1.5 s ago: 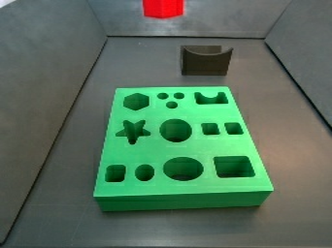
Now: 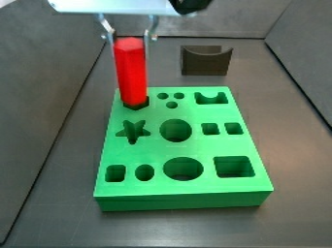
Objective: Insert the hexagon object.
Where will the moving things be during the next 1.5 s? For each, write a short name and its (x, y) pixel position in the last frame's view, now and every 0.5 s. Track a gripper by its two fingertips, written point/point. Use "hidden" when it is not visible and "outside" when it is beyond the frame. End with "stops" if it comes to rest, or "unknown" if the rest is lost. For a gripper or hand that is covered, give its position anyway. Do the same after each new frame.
red hexagonal peg: (131, 71) (136, 76) stops
robot gripper: (115, 59)/(147, 59) (120, 64)/(152, 65) (118, 65)/(151, 66) (120, 64)/(152, 64)

